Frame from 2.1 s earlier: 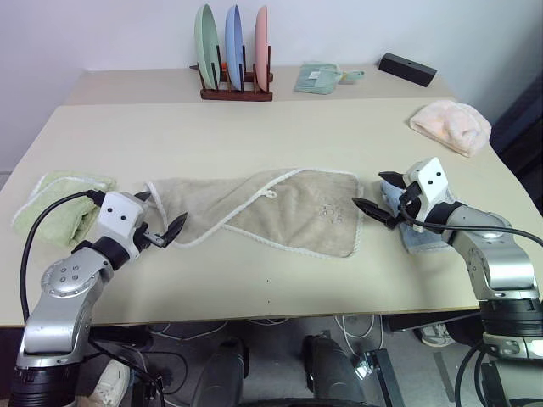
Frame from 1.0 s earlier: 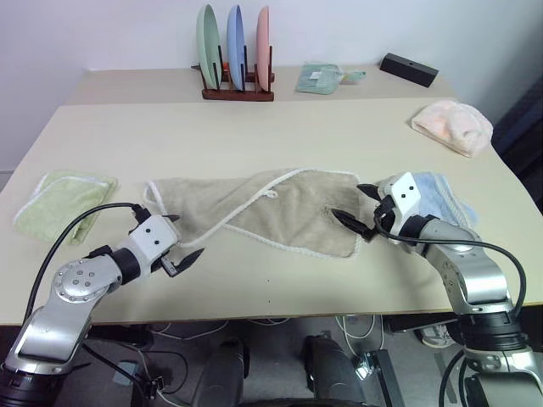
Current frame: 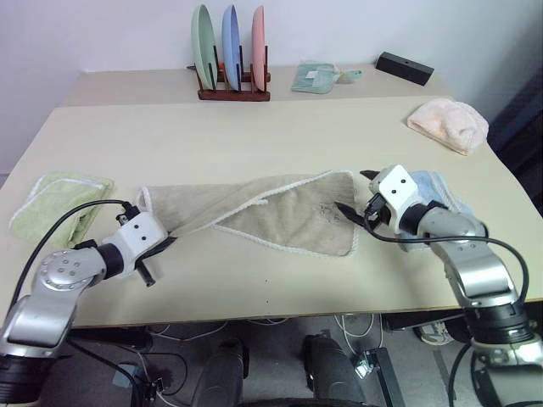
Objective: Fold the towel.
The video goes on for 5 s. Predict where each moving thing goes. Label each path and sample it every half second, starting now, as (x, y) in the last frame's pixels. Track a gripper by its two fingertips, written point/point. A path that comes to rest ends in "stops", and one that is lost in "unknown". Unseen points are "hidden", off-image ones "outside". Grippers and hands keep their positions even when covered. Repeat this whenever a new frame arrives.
beige towel: (255, 213) (247, 216) (245, 217) (248, 192) (244, 178) (239, 189) (247, 218) (247, 213) (247, 213) stops
left gripper: (172, 234)/(177, 237) (150, 244)/(153, 246) (145, 247)/(147, 249) (141, 192)/(143, 195) (133, 178)/(135, 181) (125, 216)/(128, 219) (124, 236)/(128, 239) (137, 208)/(141, 211) (139, 205)/(146, 209) (126, 192)/(148, 204) (106, 175)/(142, 182)
right gripper: (360, 172)/(334, 202) (343, 159)/(326, 190) (327, 166)/(322, 180) (339, 142)/(340, 145) (351, 147)/(352, 151) (356, 191)/(356, 194) (366, 216)/(365, 221) (345, 186)/(344, 191) (343, 187)/(341, 194) (354, 176)/(346, 194) (370, 160)/(352, 186)

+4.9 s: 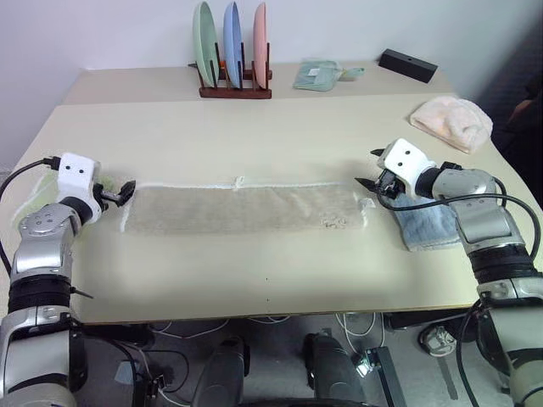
beige towel: (245, 209) (245, 209) (245, 209) (254, 209) (286, 212) (265, 215) (255, 215) stops
left gripper: (98, 176)/(135, 181) (137, 173)/(171, 188) (255, 198)/(277, 231) (253, 204)/(276, 236) (251, 209)/(275, 240) (253, 209)/(277, 239) (251, 209)/(275, 239) (250, 209)/(274, 239) (200, 180)/(231, 202) (201, 193)/(231, 214) (189, 245)/(219, 255)
right gripper: (370, 152)/(355, 178) (371, 194)/(344, 217) (327, 226)/(329, 233) (349, 205)/(351, 211) (379, 206)/(380, 212) (308, 217)/(308, 221) (278, 216)/(278, 220) (272, 220)/(271, 226) (314, 182)/(311, 187) (281, 210)/(279, 214) (300, 165)/(283, 196)

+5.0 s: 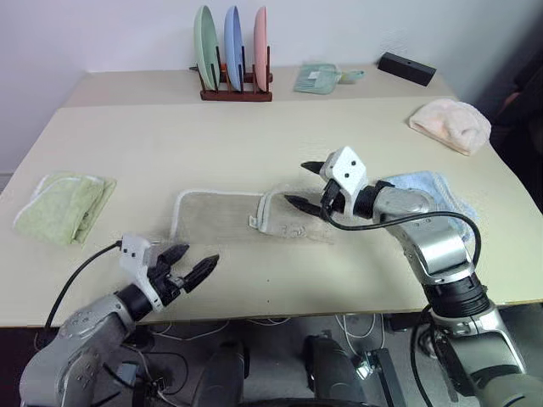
beige towel: (254, 215) (255, 215) (256, 215) (242, 208) (237, 212) (238, 215) (238, 215) (237, 215) (237, 215) (237, 215) (251, 199)
left gripper: (189, 245)/(219, 255) (186, 236)/(202, 240) (188, 218)/(191, 226) (220, 194)/(223, 198) (253, 216)/(256, 218) (242, 215)/(252, 221) (224, 205)/(227, 208) (224, 209)/(226, 212) (185, 196)/(188, 199) (201, 214)/(204, 216) (210, 215)/(212, 218)
right gripper: (300, 165)/(283, 196) (285, 186)/(272, 220) (282, 204)/(270, 238) (291, 205)/(278, 237) (303, 202)/(291, 232) (290, 201)/(281, 223) (261, 202)/(258, 208) (258, 215)/(256, 218) (296, 199)/(272, 216) (255, 216)/(265, 220) (272, 195)/(277, 201)

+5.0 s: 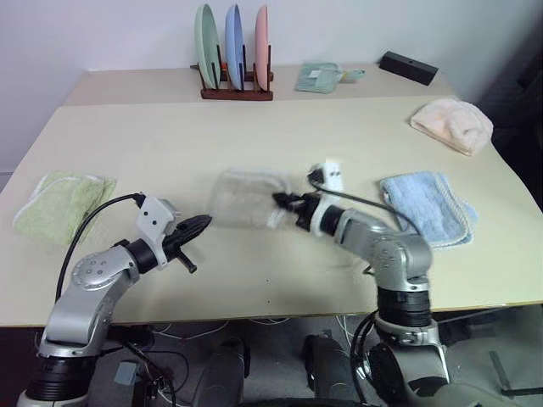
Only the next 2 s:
beige towel: (251, 199) (427, 186) (433, 207) stops
left gripper: (210, 215)/(212, 218) (274, 198)/(277, 201) (288, 209)/(290, 212) (261, 205)/(264, 208) (225, 199)/(227, 202)
right gripper: (272, 195)/(277, 201) (446, 187)/(448, 195) (479, 217)/(476, 225) (463, 196)/(449, 210) (381, 188)/(353, 209)

